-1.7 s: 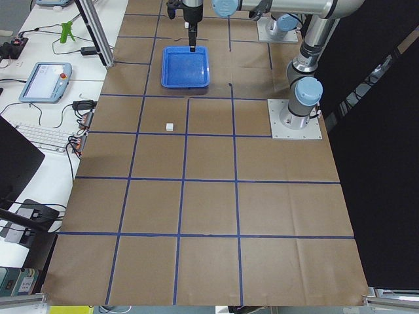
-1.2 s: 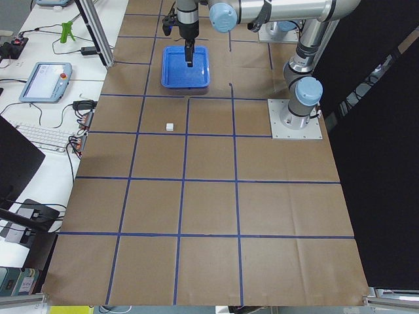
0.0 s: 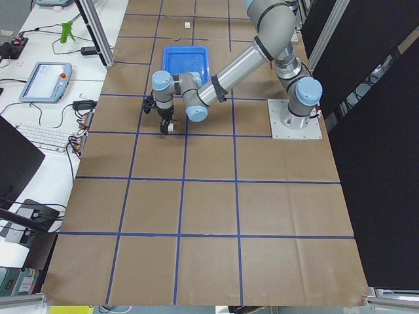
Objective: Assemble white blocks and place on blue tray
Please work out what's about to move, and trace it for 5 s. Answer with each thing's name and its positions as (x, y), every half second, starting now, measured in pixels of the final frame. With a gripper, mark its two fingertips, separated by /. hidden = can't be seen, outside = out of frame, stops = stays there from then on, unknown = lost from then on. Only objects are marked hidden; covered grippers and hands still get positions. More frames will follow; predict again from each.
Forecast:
small white block: (170, 127) (169, 124) (170, 113) (176, 81) (181, 68) (186, 71) stops
right gripper: (164, 133)/(169, 122) (165, 128)/(170, 120) (167, 115)/(172, 111) (172, 81)/(179, 80) (177, 67)/(185, 67) (182, 70)/(191, 70) (183, 64)/(196, 64) (183, 56)/(201, 55) (191, 49)/(211, 44) (198, 48)/(212, 41) (201, 52)/(206, 41)
left gripper: outside outside outside outside outside (176, 18)/(192, 18) (179, 21)/(192, 20) (182, 24)/(192, 24) (183, 22)/(191, 22) (184, 24)/(191, 24) (184, 29)/(192, 29)

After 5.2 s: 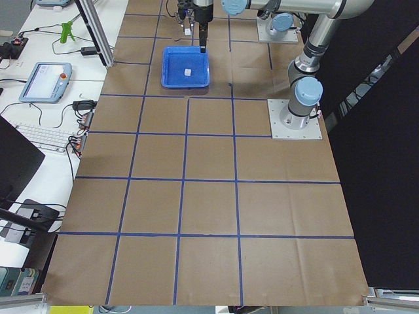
small white block: (188, 31) (188, 51) (189, 60) (190, 66) (191, 67) stops
left gripper: (184, 31)/(192, 31) (184, 50)/(192, 50) (185, 60)/(193, 60) (187, 65)/(194, 65) (187, 66)/(195, 66) stops

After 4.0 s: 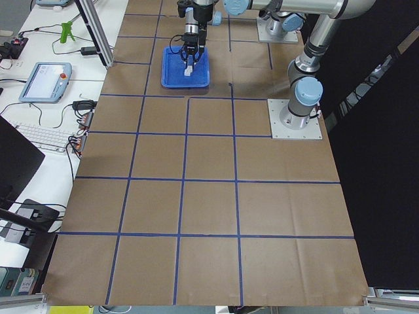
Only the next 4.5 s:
left gripper: (186, 68)/(194, 68) (185, 68)/(193, 68) (185, 68)/(193, 68) (185, 68)/(193, 68) (181, 65)/(192, 66) (178, 62)/(191, 63) (174, 58)/(189, 61) (172, 39)/(188, 42) (172, 13)/(187, 17) outside

